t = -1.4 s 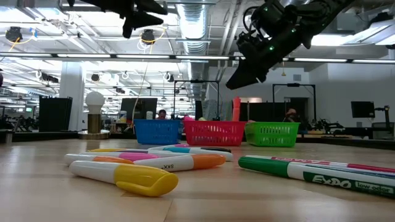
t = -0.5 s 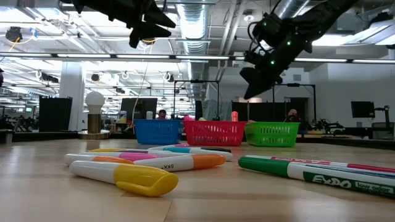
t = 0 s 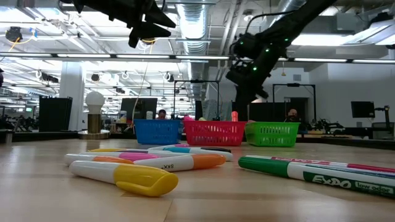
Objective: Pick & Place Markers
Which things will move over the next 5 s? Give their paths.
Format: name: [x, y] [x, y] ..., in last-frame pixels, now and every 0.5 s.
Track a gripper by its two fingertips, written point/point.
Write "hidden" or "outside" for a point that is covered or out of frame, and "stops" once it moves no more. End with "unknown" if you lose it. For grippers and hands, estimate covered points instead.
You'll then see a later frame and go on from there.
orange highlighter: [235, 126] [233, 126] [232, 126] [231, 126] [220, 128] stops
robot's right gripper: [234, 110]/[234, 110] [236, 116]/[236, 116] [229, 114]/[229, 114] [235, 114]/[235, 114] [224, 116]/[224, 116] [216, 122]/[216, 122] [201, 107]/[201, 107] [184, 102]/[184, 102] [182, 106]/[182, 106] [196, 118]/[196, 118] [177, 101]/[177, 101]

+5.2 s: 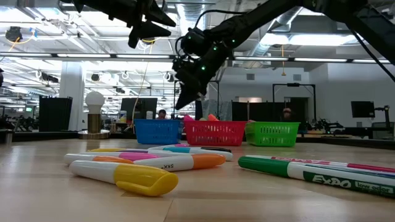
robot's left gripper: [172, 35]/[175, 27] [172, 34]/[175, 27] [172, 35]/[175, 27] [173, 32]/[175, 24] [173, 31]/[176, 23] [173, 31]/[176, 23] [173, 30]/[176, 22] [173, 30]/[176, 21] [172, 29]/[174, 21] [152, 13]/[151, 4] [125, 25]/[120, 14]
robot's right gripper: [176, 108]/[176, 108] [188, 117]/[188, 117] [189, 116]/[189, 116] [211, 75]/[211, 75] [229, 105]/[229, 105] [222, 110]/[222, 110] [223, 124]/[223, 124] [216, 121]/[216, 121] [221, 79]/[221, 79] [247, 10]/[247, 10] outside/[261, 6]

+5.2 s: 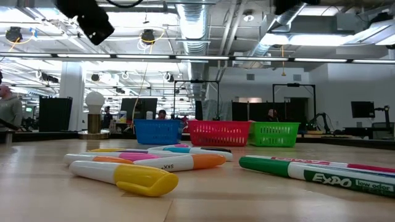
red Expo marker: [326, 165] [326, 165] [326, 165] [326, 165] [326, 165] [326, 165] [331, 165] [337, 165] [343, 165] [319, 145] [286, 120]
robot's left gripper: [112, 31]/[104, 20] [95, 53]/[81, 38] [120, 54]/[109, 36] [124, 32]/[112, 9] [115, 24]/[89, 8] [112, 71]/[92, 61] [115, 78]/[100, 70] [121, 74]/[107, 65] [123, 70]/[110, 60] stops
robot's right gripper: [280, 7]/[280, 14] [365, 34]/[357, 38] [377, 7]/[372, 13] [333, 65]/[334, 72] [300, 80]/[301, 87] [282, 114]/[284, 118] [261, 144]/[263, 146] [267, 157]/[268, 159] [274, 183]/[275, 182] [265, 164]/[266, 164] [232, 106]/[232, 107]

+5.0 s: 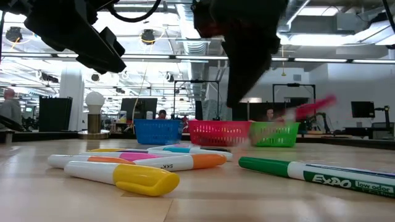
red Expo marker: [286, 120] [354, 155] hidden hidden hidden hidden [310, 43] [277, 57] [244, 71] [211, 85] [211, 112]
robot's left gripper: [123, 69]/[111, 60] [123, 69]/[111, 59] [126, 70]/[115, 61] [126, 70]/[115, 61] [127, 69]/[116, 59] [130, 67]/[120, 58] [132, 66]/[123, 56] [140, 55]/[132, 43] [172, 41]/[172, 31] [177, 39]/[179, 31] [176, 37]/[178, 29]
robot's right gripper: [232, 106]/[232, 107] [246, 73]/[247, 73] [352, 103]/[340, 104] outside outside outside [308, 48]/[308, 48] [257, 2]/[258, 3] [220, 32]/[222, 33] [210, 87]/[211, 88] [208, 113]/[210, 114]

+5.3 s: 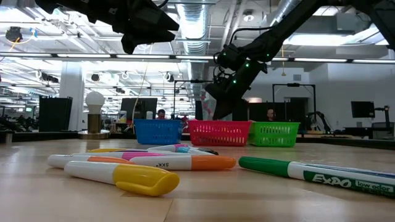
robot's left gripper: [176, 37]/[178, 29] [176, 37]/[178, 29] [169, 34]/[169, 22] [166, 29]/[166, 16] [164, 24]/[162, 8] [154, 13]/outside [145, 2]/outside [146, 3]/outside [135, 32]/[129, 13] [137, 28]/[130, 8] [137, 27]/[130, 7]
robot's right gripper: [213, 118]/[215, 119] [206, 109]/[208, 110] [206, 72]/[208, 74] [252, 37]/[253, 39] outside/[291, 2] outside/[325, 3] [371, 38]/[367, 49] [364, 85]/[362, 94] [347, 153]/[346, 157] [352, 176]/[350, 178] [347, 182]/[345, 181]

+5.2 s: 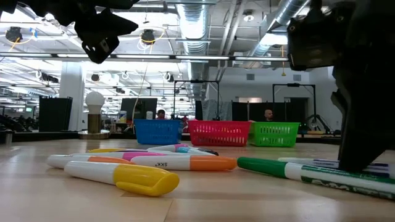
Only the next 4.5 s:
purple Expo marker: [346, 167] [343, 166] [335, 149] [289, 106] [255, 87] [235, 88] [215, 89] [208, 98] [210, 112] [216, 134]
green Expo marker: [320, 176] [324, 174] stops
robot's left gripper: [137, 27]/[130, 7] [137, 26]/[131, 6] [138, 26]/[131, 6] [139, 23]/[132, 3] [139, 21]/outside [144, 23]/[138, 4] [156, 38]/[157, 28] [164, 54]/[169, 47] [166, 59]/[171, 53] [166, 59]/[171, 53]
robot's right gripper: [338, 182]/[337, 180] [328, 179]/[329, 179] [311, 151]/[312, 151] [273, 108]/[275, 109] [208, 68]/[209, 69] [202, 84]/[203, 84] [205, 92]/[206, 92] [203, 94]/[204, 94] [205, 110]/[206, 111] [208, 115]/[211, 116]

